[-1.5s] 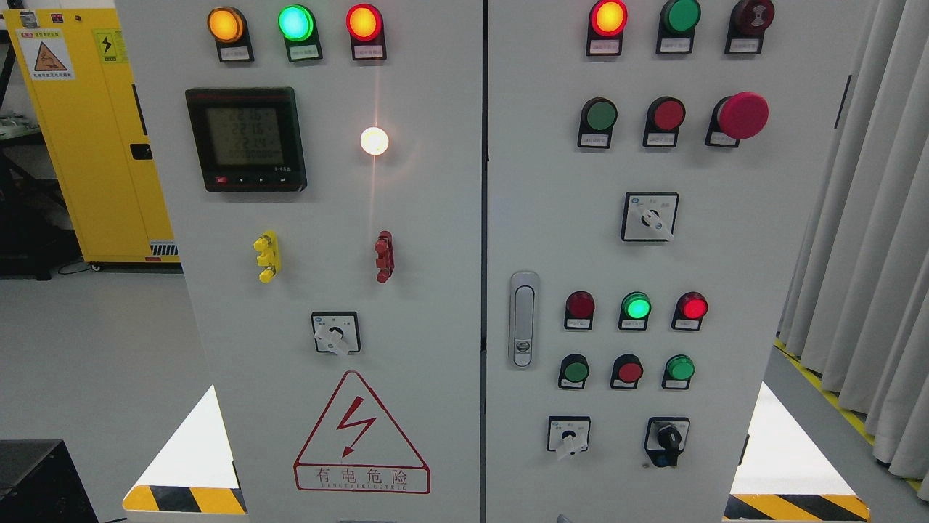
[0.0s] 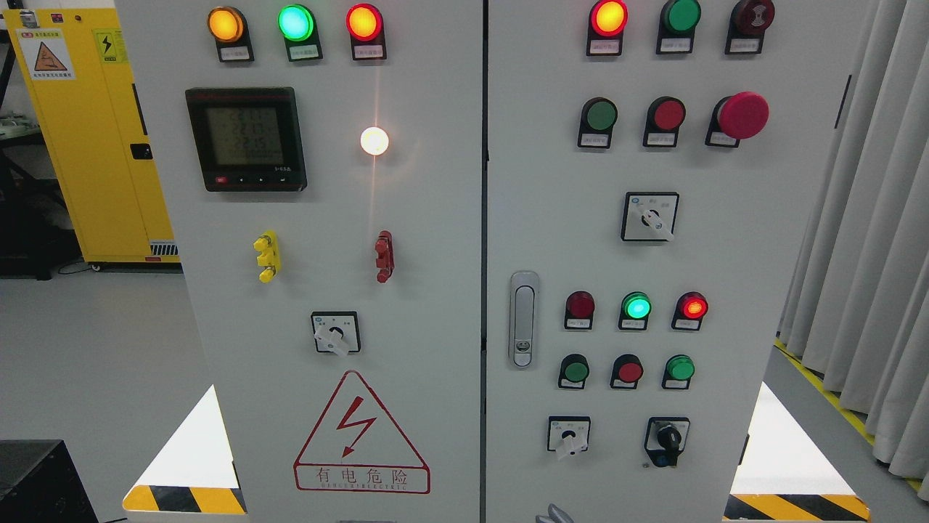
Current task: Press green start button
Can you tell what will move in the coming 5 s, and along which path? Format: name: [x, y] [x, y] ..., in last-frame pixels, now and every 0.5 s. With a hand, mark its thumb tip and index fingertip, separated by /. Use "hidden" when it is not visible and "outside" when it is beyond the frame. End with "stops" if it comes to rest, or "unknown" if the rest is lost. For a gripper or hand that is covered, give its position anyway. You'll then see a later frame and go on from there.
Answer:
silver robot hand: [546, 522]/[550, 506] [546, 522]/[547, 478] [573, 494]/[579, 418] [586, 466]/[588, 392] [585, 451]/[584, 380] [582, 445]/[581, 377] [579, 442]/[577, 375] [577, 440]/[574, 373] [578, 441]/[576, 374] stops

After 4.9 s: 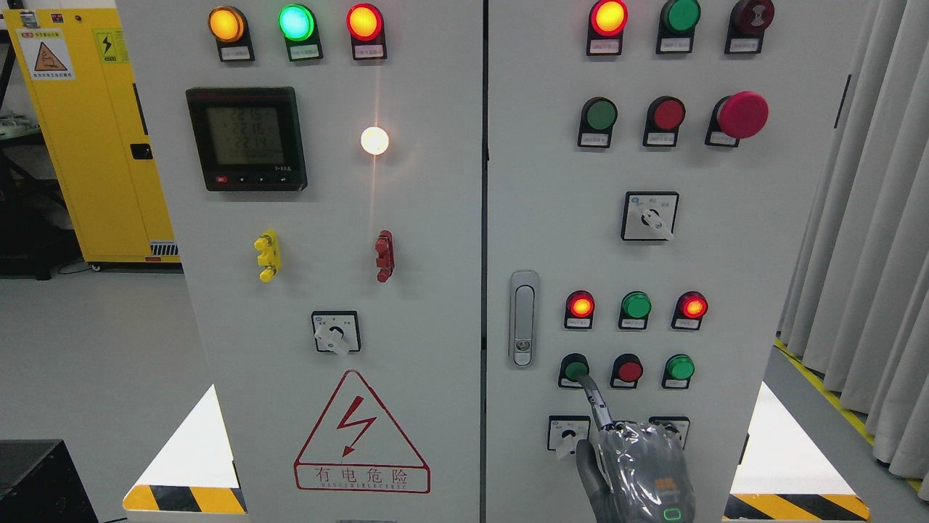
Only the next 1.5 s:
silver robot hand: [582, 442]/[581, 375] [574, 453]/[583, 382] [566, 464]/[586, 389] [569, 481]/[593, 407]

